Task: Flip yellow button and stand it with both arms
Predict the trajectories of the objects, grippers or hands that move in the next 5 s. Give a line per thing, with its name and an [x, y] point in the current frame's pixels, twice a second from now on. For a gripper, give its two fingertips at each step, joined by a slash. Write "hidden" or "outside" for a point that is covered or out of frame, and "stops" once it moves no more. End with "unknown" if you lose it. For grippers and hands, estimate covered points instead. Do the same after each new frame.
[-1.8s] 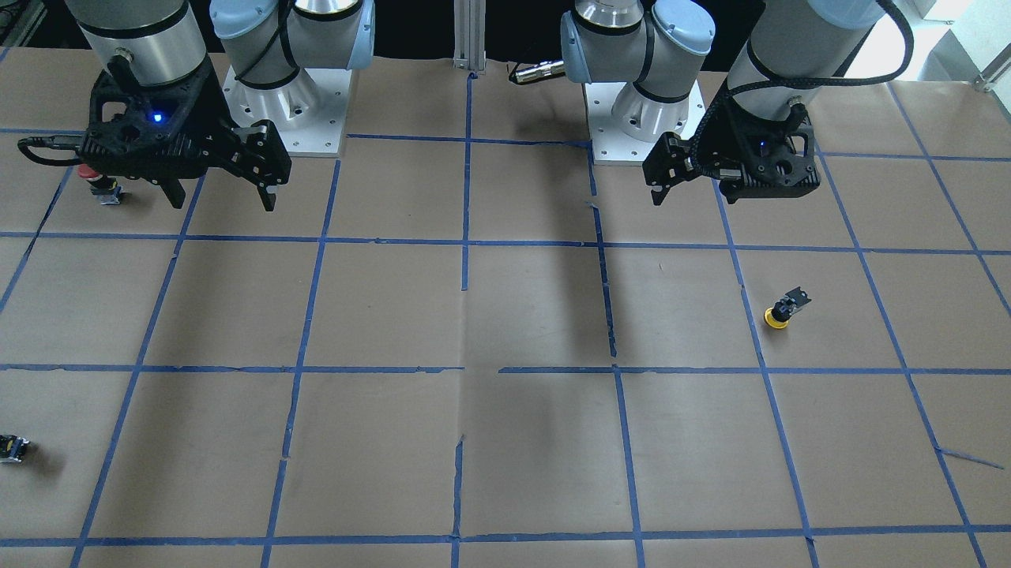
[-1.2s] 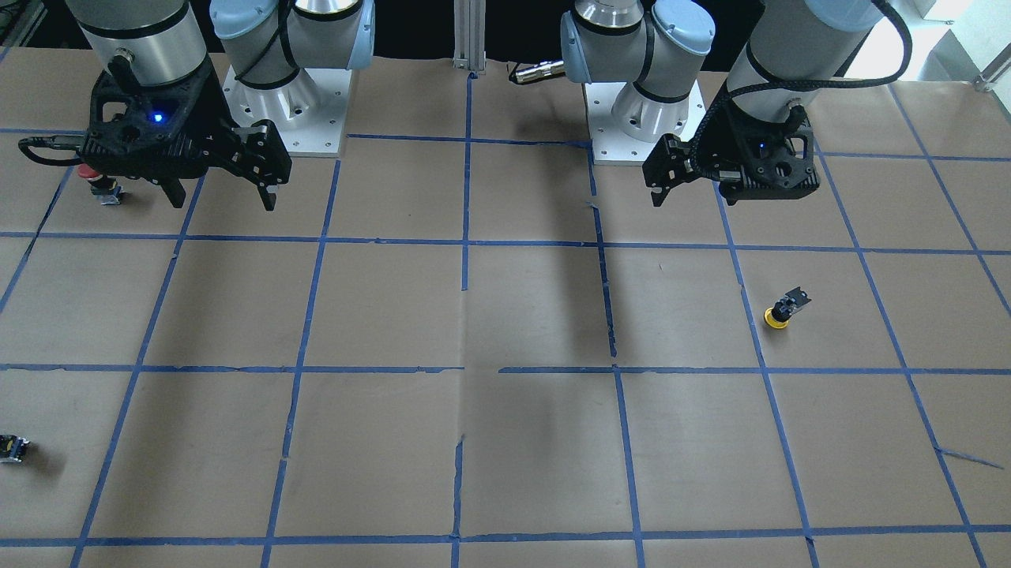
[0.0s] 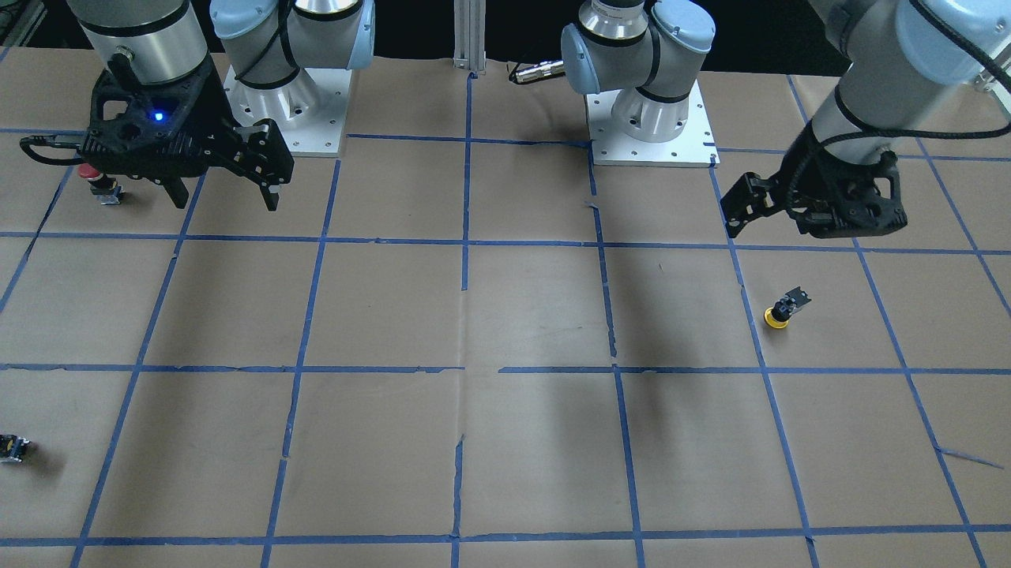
yellow push button: [785, 308] [785, 308] [785, 308] [785, 308] [785, 308] [785, 308] [785, 308] [785, 308] [787, 308] [767, 302] [747, 296]
robot's left gripper: [793, 227]/[729, 231] [826, 257]/[770, 264] [831, 275]/[781, 286] [831, 288]/[784, 300] [824, 290]/[782, 303] [817, 293]/[783, 303] [814, 293]/[786, 301] [814, 293]/[785, 302] [810, 296]/[782, 305] [806, 299]/[787, 305] [773, 290]/[753, 295]
robot's right gripper: [271, 206]/[189, 203] [271, 207]/[189, 204] [272, 207]/[190, 204] [274, 215]/[192, 212] [279, 221]/[198, 219] [281, 225]/[200, 223] stops

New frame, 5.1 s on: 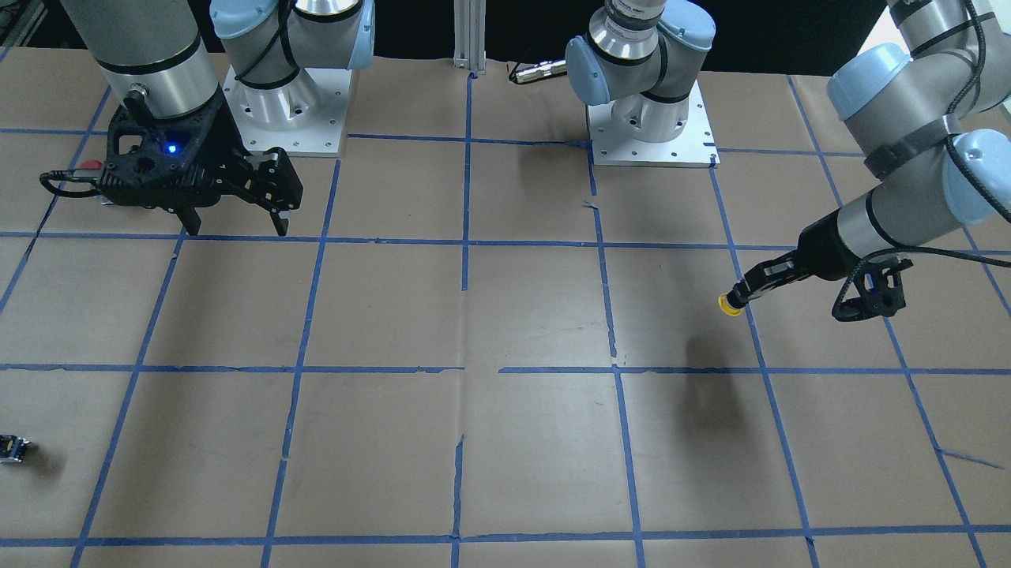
yellow push button: [742, 295] [656, 275] [569, 253] [480, 210] [399, 172] [376, 159] stops
robot's left gripper: [760, 285]/[741, 291] [675, 263]/[663, 269] [584, 247]/[576, 249] [481, 209]/[477, 209] [411, 168]/[409, 166] [388, 159]/[389, 159] [388, 161]/[389, 161] [388, 160]/[389, 160] stops
robot's right gripper: [281, 230]/[201, 230] [280, 230]/[200, 228] [267, 230]/[193, 229] [243, 213]/[205, 217] [246, 203]/[241, 214] [295, 164]/[301, 185] [332, 140]/[336, 165] [340, 142]/[344, 162] [339, 146]/[343, 167] stops

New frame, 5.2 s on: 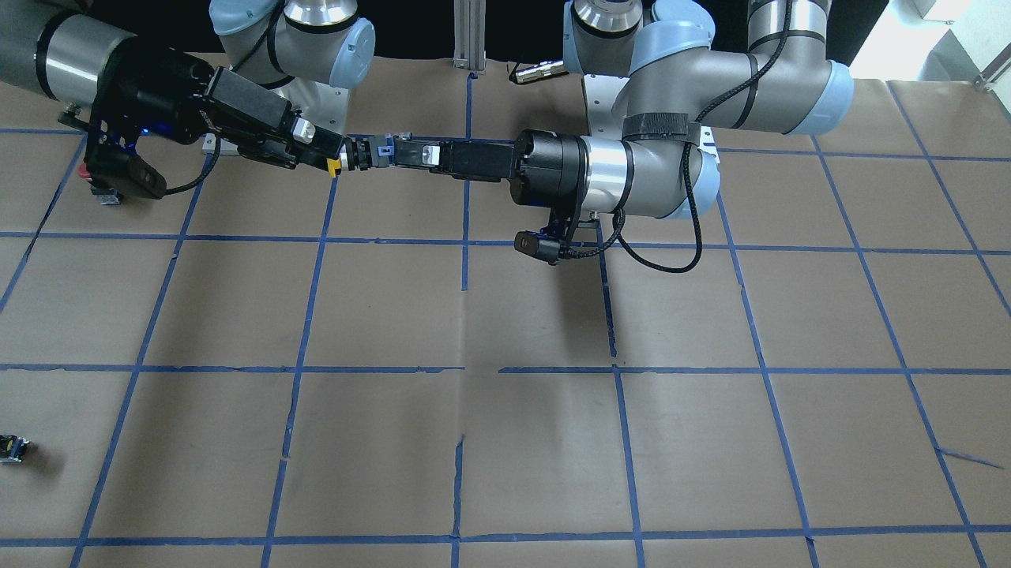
yellow push button: [374, 153] [335, 177] [295, 201] [245, 225] [183, 249] [112, 280] [68, 298] [60, 297] stops
robot's left gripper: [388, 154]/[390, 152] [409, 150]/[407, 144] [510, 231]/[487, 237] [637, 282]/[592, 295] [727, 243]/[662, 251] [744, 225]/[677, 236] [741, 210]/[673, 219] [719, 195]/[649, 201] [724, 189]/[653, 193] stops
robot's right gripper: [342, 150]/[344, 164] [336, 153]/[339, 167] [289, 189]/[285, 193] [221, 232]/[206, 222] [180, 258]/[167, 239] [94, 298]/[87, 274] [42, 302]/[44, 278] [30, 298]/[38, 274] [24, 297]/[40, 275] [27, 297]/[47, 277] [33, 301]/[54, 281]

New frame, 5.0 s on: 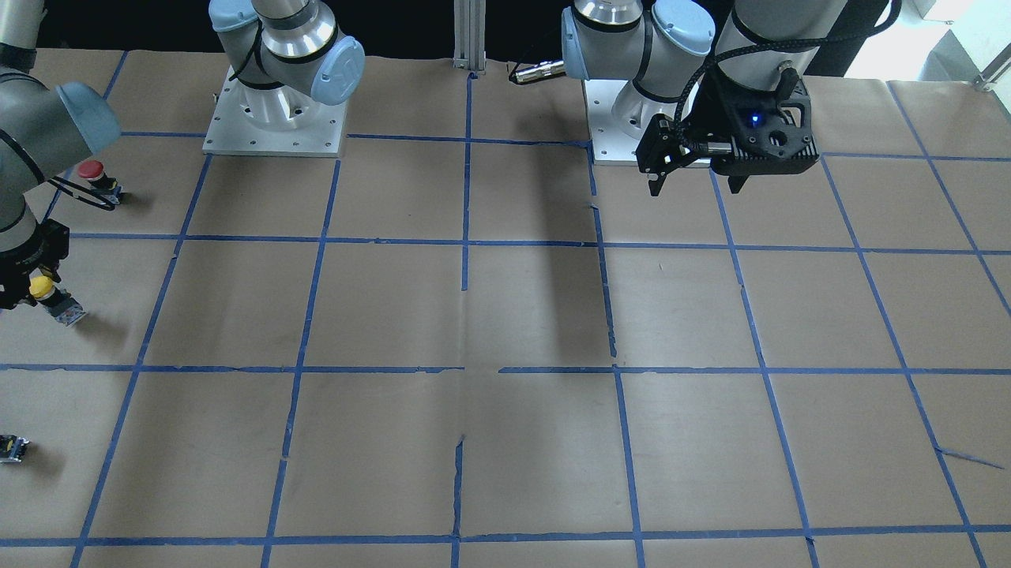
robot's right gripper: [32, 300]/[53, 280] [35, 303]/[58, 284] [28, 293]/[55, 278] [33, 282]/[60, 267] [10, 269]/[56, 242] outside/[35, 228] outside outside outside [105, 282]/[58, 232] [212, 277]/[141, 248]

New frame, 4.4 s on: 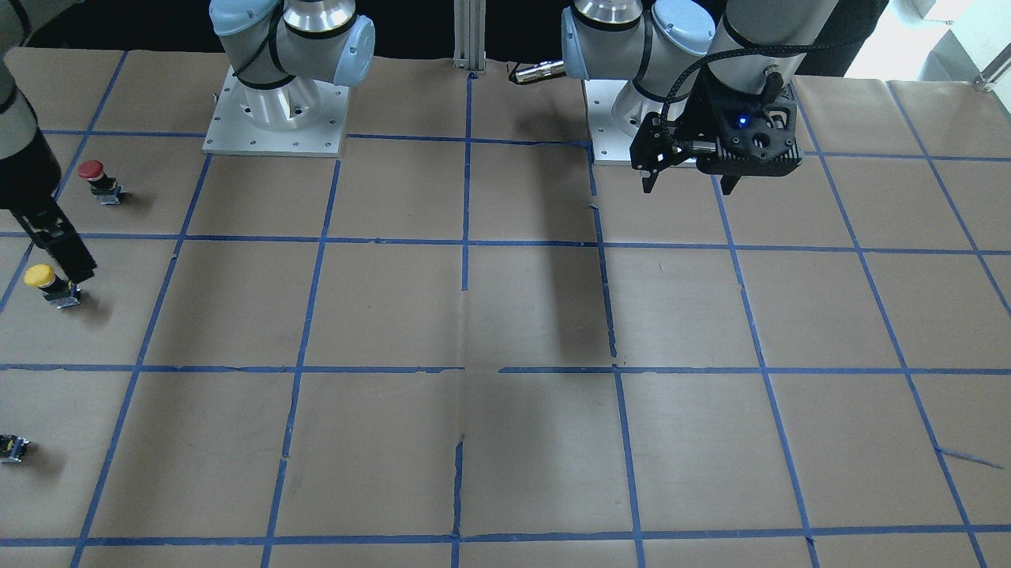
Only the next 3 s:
robot's right gripper: [80, 275]/[40, 222] [200, 279]/[132, 247] [239, 262]/[162, 244] [258, 268]/[179, 254] [280, 270]/[200, 259] [294, 269]/[215, 260] [295, 270]/[216, 260]

